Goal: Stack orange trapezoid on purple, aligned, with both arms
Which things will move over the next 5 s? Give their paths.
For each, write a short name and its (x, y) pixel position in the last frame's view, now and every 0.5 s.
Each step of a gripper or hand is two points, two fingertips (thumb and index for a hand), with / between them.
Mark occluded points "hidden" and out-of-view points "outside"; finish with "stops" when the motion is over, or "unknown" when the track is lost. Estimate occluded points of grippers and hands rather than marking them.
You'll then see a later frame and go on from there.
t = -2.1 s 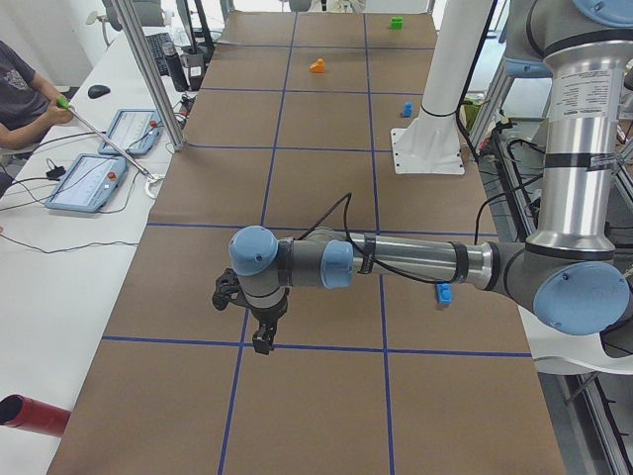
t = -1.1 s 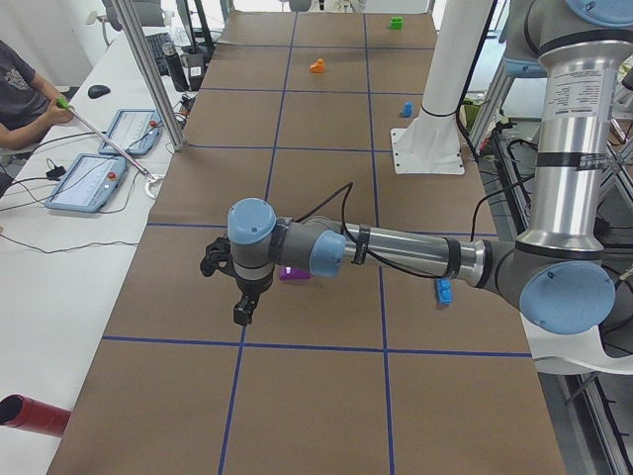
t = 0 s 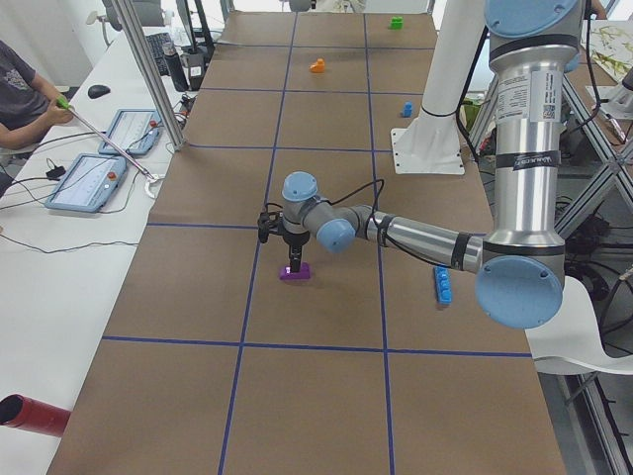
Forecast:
purple trapezoid block: (295, 272) (295, 272) (295, 272) (295, 272) (293, 268) (291, 233) (289, 194) (287, 154) (287, 146) stops
robot's left gripper: (293, 271)/(294, 247) (300, 279)/(301, 256) (300, 283)/(301, 261) (301, 280)/(302, 262) (302, 274)/(302, 265) (297, 241)/(299, 233) (287, 196)/(292, 188) (289, 159)/(295, 154) (286, 146)/(292, 142) stops

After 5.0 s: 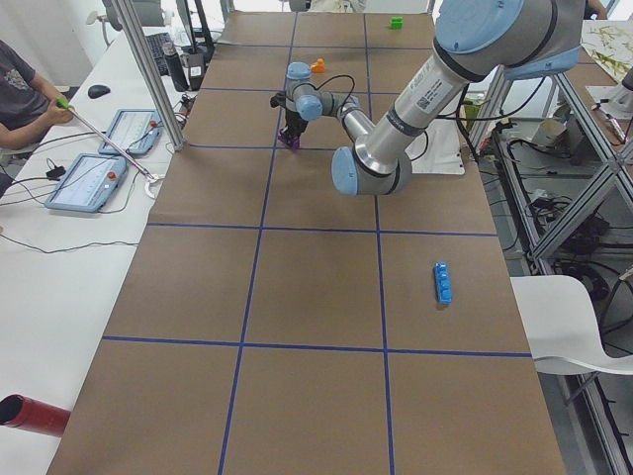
orange trapezoid block: (318, 66) (318, 66) (318, 66) (318, 66) (318, 66) (318, 66) (318, 66) (318, 66) (315, 65) (311, 62) (307, 59)
human hand on the left: (59, 100)/(65, 105) (59, 100)/(65, 105) (59, 100)/(65, 105) (34, 86)/(32, 93) outside outside outside (5, 62)/(1, 69) (15, 69)/(13, 76) (33, 82)/(34, 88) (51, 94)/(56, 100)
robot's left gripper: (290, 146)/(296, 143) (287, 144)/(296, 139) (281, 142)/(294, 135) (272, 132)/(288, 122) (260, 127)/(275, 115) (249, 137)/(265, 123) (250, 141)/(266, 127) (249, 142)/(265, 129) stops
robot's right gripper: (306, 9)/(307, 3) (305, 9)/(305, 2) (304, 8)/(304, 2) (302, 13)/(302, 7) (305, 35)/(307, 28) (315, 52)/(317, 44) (317, 63)/(317, 54) (316, 68)/(316, 58) (317, 70)/(318, 61) (317, 71)/(317, 66) (310, 66)/(311, 63)

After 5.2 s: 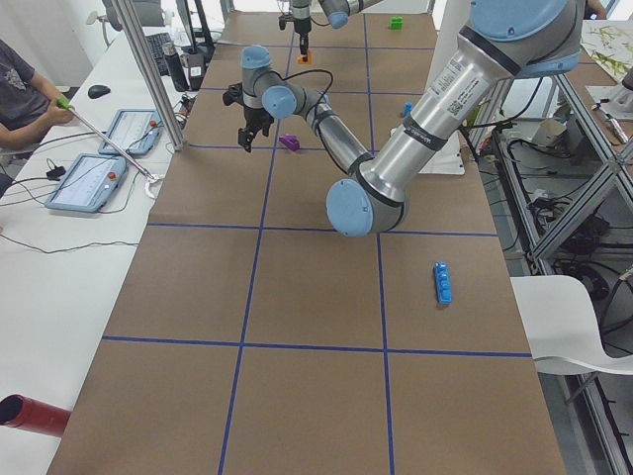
orange trapezoid block: (305, 57) (289, 79) (274, 100) (277, 111) (281, 121) (284, 129) (286, 130) stops
robot's left gripper: (248, 152)/(265, 138) (236, 179)/(254, 164) (232, 215)/(251, 198) (236, 226)/(254, 207) stops
robot's right gripper: (304, 62)/(304, 59) (280, 75)/(283, 71) (270, 106)/(275, 102) (276, 122)/(282, 118) (280, 128)/(286, 124) (280, 134)/(286, 130) (282, 135)/(289, 131) stops

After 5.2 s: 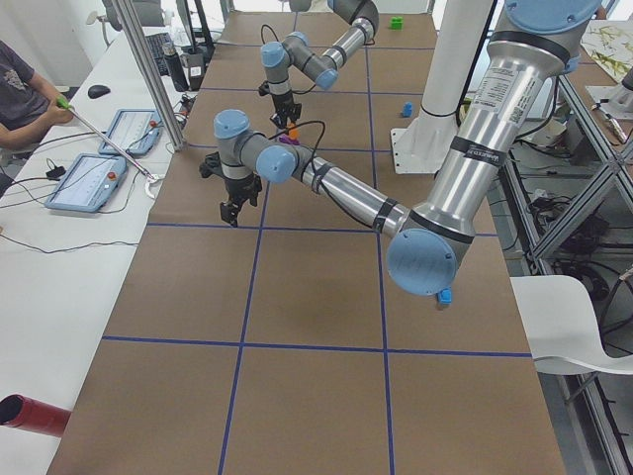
robot's right gripper: (286, 134)/(293, 130) (287, 134)/(293, 130) (288, 135)/(294, 131) (288, 135)/(294, 131) (289, 136)/(295, 132) (290, 137)/(296, 133) (291, 138)/(296, 134) (291, 138)/(296, 134) (286, 138)/(299, 129) (276, 115)/(293, 106) (285, 72)/(295, 62)

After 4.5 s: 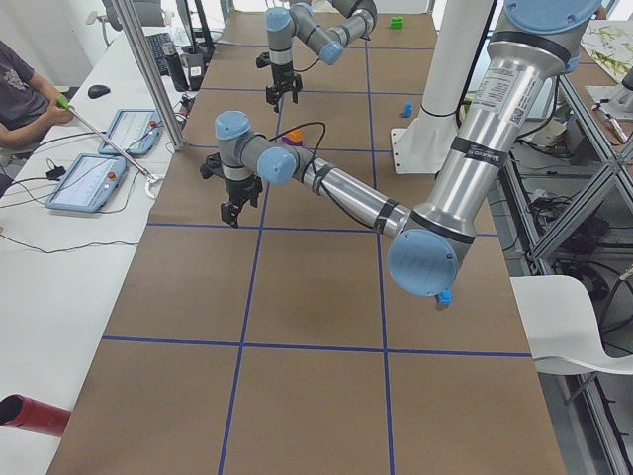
robot's left gripper: (235, 226)/(254, 208) (232, 239)/(251, 219) (231, 286)/(251, 260) (250, 337)/(271, 306) (255, 347)/(272, 314) (257, 350)/(273, 316) (261, 354)/(276, 320) stops
robot's right gripper: (276, 112)/(293, 103) (285, 68)/(295, 58) (291, 29)/(293, 18) (298, 17)/(301, 7) (305, 11)/(306, 2) (314, 6)/outside stops

